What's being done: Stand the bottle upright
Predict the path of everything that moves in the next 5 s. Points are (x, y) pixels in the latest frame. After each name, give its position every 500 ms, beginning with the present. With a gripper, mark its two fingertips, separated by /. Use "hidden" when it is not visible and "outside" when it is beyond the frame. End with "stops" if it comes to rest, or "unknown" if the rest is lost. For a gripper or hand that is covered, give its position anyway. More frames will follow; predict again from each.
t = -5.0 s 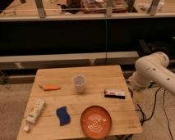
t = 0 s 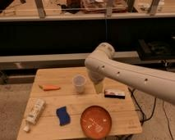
robot's right gripper: (98, 90)/(88, 72) (94, 89)/(84, 71) (90, 89)/(80, 71) (83, 90)/(72, 72) (78, 92)/(67, 75) (74, 94)/(63, 77) (71, 97)/(59, 79) (67, 99)/(54, 82) (63, 101)/(50, 84) (61, 102)/(48, 85) (57, 102)/(44, 86)

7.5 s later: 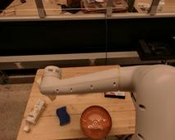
robot's right gripper: (50, 97)/(36, 81) (48, 94)/(31, 81) (46, 96)/(27, 86) (43, 102)/(24, 93) (43, 105)/(23, 99) (42, 108)/(22, 103) (42, 110)/(22, 105) (41, 112)/(21, 107) (40, 114)/(21, 109) (39, 116)/(20, 112) (39, 117)/(20, 113)

